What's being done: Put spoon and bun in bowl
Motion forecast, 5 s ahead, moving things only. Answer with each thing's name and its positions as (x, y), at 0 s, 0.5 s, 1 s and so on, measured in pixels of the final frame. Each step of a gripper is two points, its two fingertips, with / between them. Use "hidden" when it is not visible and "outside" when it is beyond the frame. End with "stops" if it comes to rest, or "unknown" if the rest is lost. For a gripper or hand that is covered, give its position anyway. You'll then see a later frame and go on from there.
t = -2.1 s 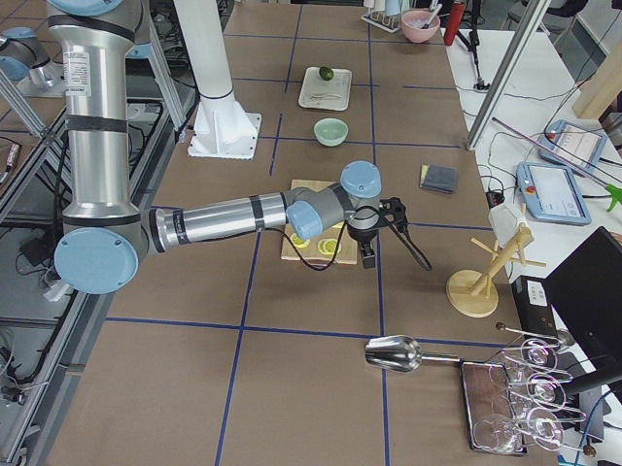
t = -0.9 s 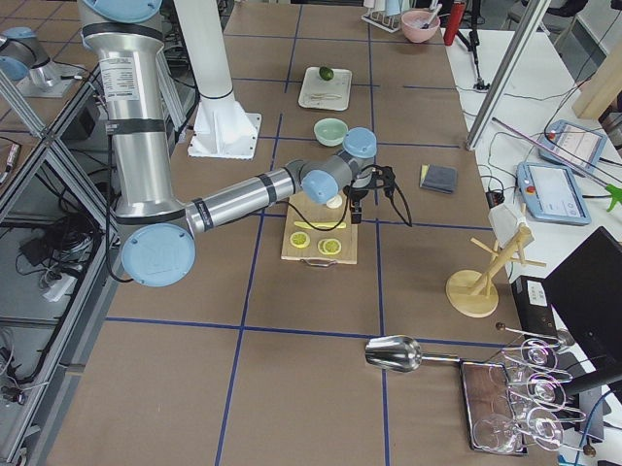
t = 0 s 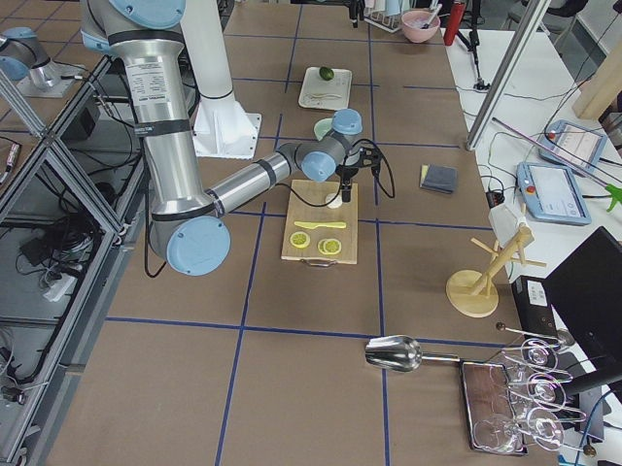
white spoon: (324, 96) (324, 96) (324, 96) (324, 96) (324, 97) (325, 100) (321, 114) (324, 124) (330, 128) (336, 132) (339, 134)
robot's left gripper: (360, 20)/(354, 27) (347, 63)/(346, 69) (337, 85)/(336, 94) (333, 91)/(332, 98) (332, 95)/(331, 97) (334, 98)/(334, 99) (334, 117)/(333, 118) (337, 126)/(336, 127) (344, 125)/(343, 127) (347, 123)/(346, 126) (351, 100)/(349, 106)

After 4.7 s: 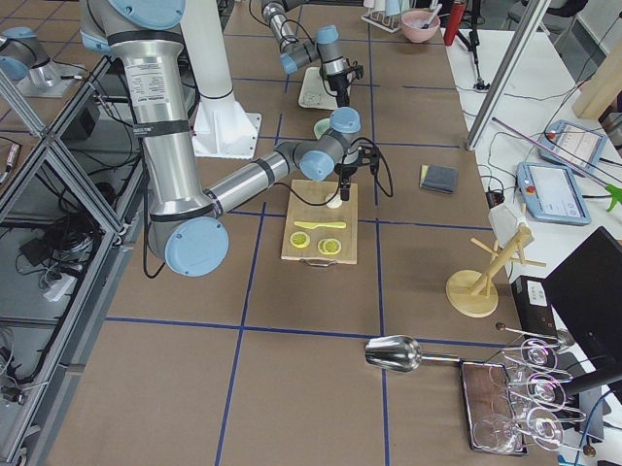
round white bun: (333, 201) (333, 201) (333, 201) (333, 200) (334, 194) (333, 172) (332, 149) (331, 130) stops
robot's left gripper: (348, 115)/(346, 121) (356, 87)/(353, 94) (359, 77)/(355, 85) (359, 77)/(355, 85) (359, 75)/(355, 83) (357, 60)/(352, 67) (365, 32)/(359, 40) (368, 24)/(360, 33) (368, 24)/(360, 33) (365, 20)/(356, 30) (369, 0)/(359, 10)
robot's right gripper: (345, 178)/(344, 199) (339, 183)/(338, 203) (337, 186)/(337, 204) (338, 195)/(338, 204) (338, 193)/(338, 195) (342, 157)/(341, 158) (338, 124)/(337, 125) (335, 124)/(334, 129) (334, 117)/(331, 131) (340, 128)/(336, 148) (355, 182)/(356, 206)

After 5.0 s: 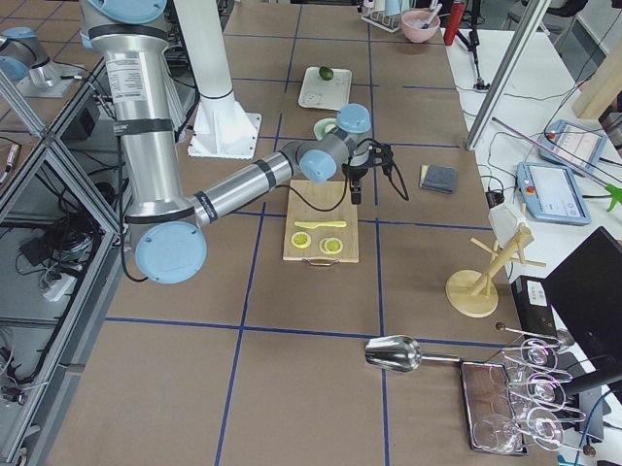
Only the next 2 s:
robot's left gripper: (369, 0)/(359, 10) outside outside outside/(348, 1) outside/(343, 1)
robot's right gripper: (355, 182)/(356, 206) (352, 245)/(357, 274) (348, 267)/(355, 298) (357, 257)/(365, 288) (358, 257)/(366, 288)

